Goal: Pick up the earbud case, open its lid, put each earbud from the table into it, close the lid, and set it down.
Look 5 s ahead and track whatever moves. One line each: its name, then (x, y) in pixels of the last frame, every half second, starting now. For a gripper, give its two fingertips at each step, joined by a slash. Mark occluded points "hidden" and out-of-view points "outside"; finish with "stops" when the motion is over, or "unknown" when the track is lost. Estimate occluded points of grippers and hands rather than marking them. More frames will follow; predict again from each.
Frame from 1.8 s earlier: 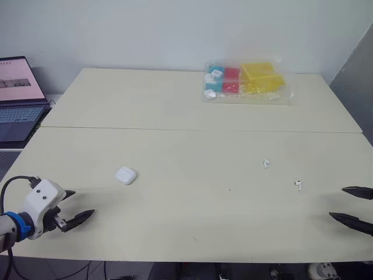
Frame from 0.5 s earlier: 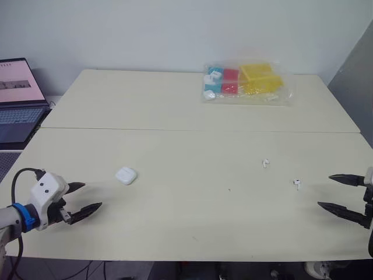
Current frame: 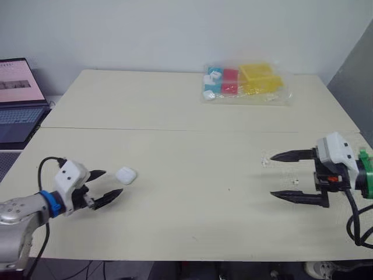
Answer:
white earbud case: (126, 176) (127, 174) (128, 173) (150, 171) (186, 168) (214, 165) (214, 165) (213, 164) (218, 162) (239, 164) (241, 166)
left gripper: (107, 171)/(124, 189) (114, 169)/(130, 185) (121, 167)/(136, 180) (147, 163)/(159, 178) (186, 158)/(194, 178) (217, 153)/(221, 178) (217, 152)/(220, 177) (216, 152)/(220, 176) (211, 145)/(217, 173) (201, 158)/(208, 183) (218, 158)/(227, 183)
right gripper: (270, 159)/(270, 192) (256, 160)/(259, 195) (243, 162)/(249, 197) (236, 162)/(239, 192) (232, 163)/(229, 183) (228, 165)/(219, 177) (222, 167)/(213, 175) (219, 166)/(211, 172) (224, 164)/(216, 170) (245, 162)/(240, 172) (245, 161)/(244, 172)

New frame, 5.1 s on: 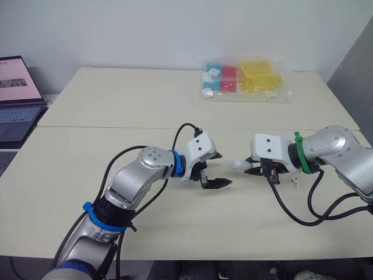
white earbud case: (240, 166) (237, 169) (236, 170) (236, 170) (236, 171) (232, 173) (230, 168) (229, 155) (231, 156) (232, 162) (228, 158)
left gripper: (223, 156)/(233, 181) (228, 155)/(236, 181) (230, 159)/(236, 179) (231, 164)/(235, 177) (231, 166)/(235, 177) (227, 168)/(231, 179) (225, 165)/(229, 174) (226, 154)/(231, 162) (227, 155)/(232, 164) (228, 162)/(232, 171) (225, 160)/(229, 168)
right gripper: (244, 161)/(244, 172) (242, 163)/(241, 175) (240, 163)/(239, 176) (241, 164)/(239, 176) (243, 164)/(242, 178) (249, 163)/(251, 183) (253, 152)/(256, 177) (239, 135)/(239, 164) (234, 135)/(234, 162) (233, 131)/(232, 158) (256, 125)/(250, 150)

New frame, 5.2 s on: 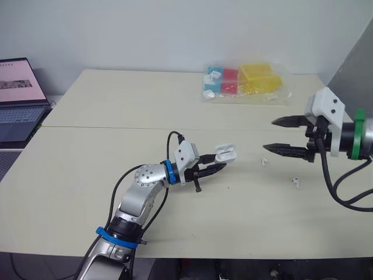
white earbud case: (226, 154) (223, 155) (224, 157) (224, 157) (223, 159) (218, 164) (216, 167) (216, 167) (215, 167) (217, 170) (217, 172)
white earbud: (297, 184) (297, 184) hidden (297, 184) hidden (290, 193) (293, 201) (295, 202) stops
left gripper: (222, 156)/(227, 164) (220, 157)/(225, 166) (221, 159)/(225, 167) (221, 159)/(225, 167) (220, 160)/(224, 168) (214, 165)/(219, 173) (213, 169)/(217, 177) (212, 169)/(217, 177) (212, 169)/(216, 177) (213, 172)/(218, 180) (214, 174)/(219, 182)
right gripper: (271, 123)/(262, 146) (304, 158)/(284, 166) (307, 174)/(287, 177) (304, 179)/(287, 181) (295, 180)/(289, 182) (287, 190)/(284, 197) (288, 197)/(288, 206) (289, 192)/(288, 208) (290, 187)/(287, 210) (295, 188)/(293, 211) (293, 190)/(292, 210)

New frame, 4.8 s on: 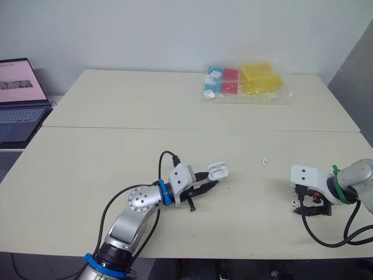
white earbud case: (217, 171) (216, 174) (216, 174) (219, 157) (222, 142) (223, 139) (222, 138) (221, 137) (219, 138) (217, 141) (216, 143)
white earbud: (297, 203) (297, 203) (293, 201) (260, 160) (233, 125) (230, 123) (228, 133) (227, 136) (225, 137) (222, 140) (222, 143)
left gripper: (214, 173)/(219, 181) (213, 175)/(218, 183) (213, 175)/(218, 183) (217, 159)/(222, 167) (220, 145)/(225, 152) (220, 142)/(226, 150) (220, 141)/(226, 148) (219, 141)/(224, 149) (217, 142)/(223, 149) (214, 144)/(220, 151) (214, 146)/(219, 154)
right gripper: (294, 189)/(293, 211) (291, 192)/(290, 209) (290, 197)/(290, 204) (257, 155)/(255, 162) (231, 120)/(226, 128) (230, 117)/(224, 124) (230, 127)/(223, 134) (232, 129)/(223, 140) (241, 130)/(231, 143) (262, 143)/(253, 155) (278, 151)/(262, 165)

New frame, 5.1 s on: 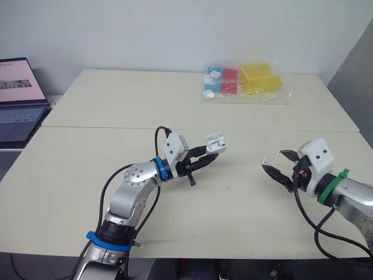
white earbud case: (216, 143) (216, 146) (215, 147) (214, 148) (212, 149) (210, 153) (210, 155) (209, 156) (212, 156) (215, 155) (217, 155)
white earbud: (222, 143) (221, 146) (221, 148) (220, 148) (218, 149) (216, 153) (215, 155) (215, 156) (218, 156) (221, 155) (223, 155)
white earbud: (265, 162) hidden (265, 162) (264, 167) (262, 172) (274, 194) (279, 199) stops
left gripper: (214, 146)/(219, 154) (213, 149)/(218, 156) (213, 150)/(217, 157) (211, 150)/(216, 158) (210, 151)/(215, 159) (208, 155)/(213, 163) (207, 156)/(212, 165) (207, 157)/(212, 165) (209, 157)/(214, 165) (213, 157)/(217, 165) (215, 157)/(220, 165)
right gripper: (280, 151)/(262, 165) (276, 148)/(258, 154) (272, 155)/(253, 157) (266, 162)/(255, 166) (260, 168)/(256, 174) (268, 192)/(269, 199) (272, 187)/(276, 201) (274, 174)/(280, 196) (275, 176)/(280, 198) (275, 182)/(279, 201) (275, 187)/(277, 202)

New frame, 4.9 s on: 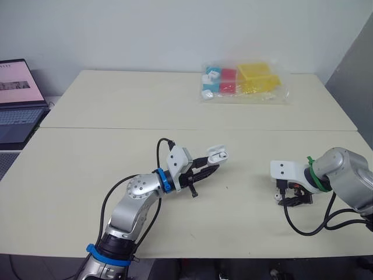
white earbud case: (217, 155) (217, 156) (217, 156) (217, 145) (216, 140) (215, 139) stops
white earbud: (223, 155) (223, 156) (223, 156) (222, 145) hidden hidden hidden hidden (219, 138) stops
white earbud: (279, 197) (276, 194) (274, 183) (246, 149) (225, 129) (216, 129) (213, 134) (211, 137) (210, 139) stops
left gripper: (215, 157)/(220, 165) (214, 157)/(220, 166) (215, 157)/(220, 165) (215, 147)/(220, 155) (214, 142)/(220, 150) (213, 141)/(219, 149) stops
right gripper: (275, 186)/(278, 204) (273, 190)/(274, 197) (269, 180)/(270, 188) (242, 144)/(240, 153) (222, 124)/(219, 132) (215, 123)/(210, 130) (212, 129)/(207, 136) (210, 133)/(205, 139) (212, 132)/(202, 144) (220, 127)/(203, 149) (232, 115)/(212, 145)

